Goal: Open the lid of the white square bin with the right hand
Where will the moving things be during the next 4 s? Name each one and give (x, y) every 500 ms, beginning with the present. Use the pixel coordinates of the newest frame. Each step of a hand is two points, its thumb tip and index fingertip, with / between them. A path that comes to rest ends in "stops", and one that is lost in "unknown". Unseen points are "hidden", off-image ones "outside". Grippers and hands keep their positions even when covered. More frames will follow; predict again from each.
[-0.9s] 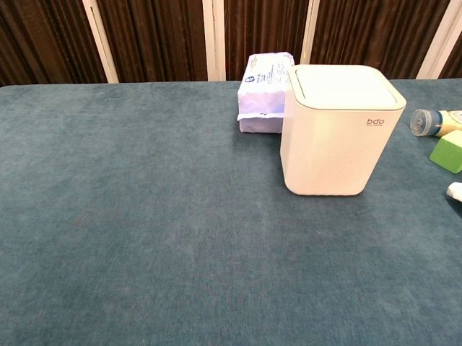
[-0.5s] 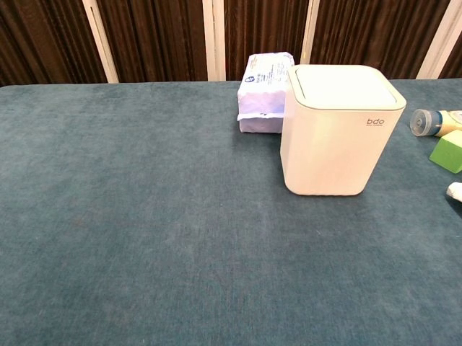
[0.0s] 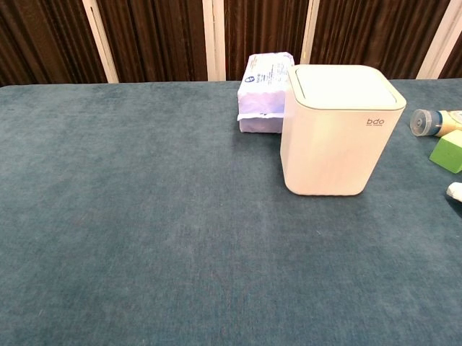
white square bin lid: (344, 86) (344, 86) (344, 86) (344, 86) (344, 86) (344, 86) (343, 79) (339, 47) (340, 48)
black and white robot hand: outside outside (441, 118)/(410, 36) (400, 132)/(357, 59) (385, 141)/(346, 78) (382, 148)/(345, 95) (394, 137)/(359, 77) (438, 94)/(408, 0) outside

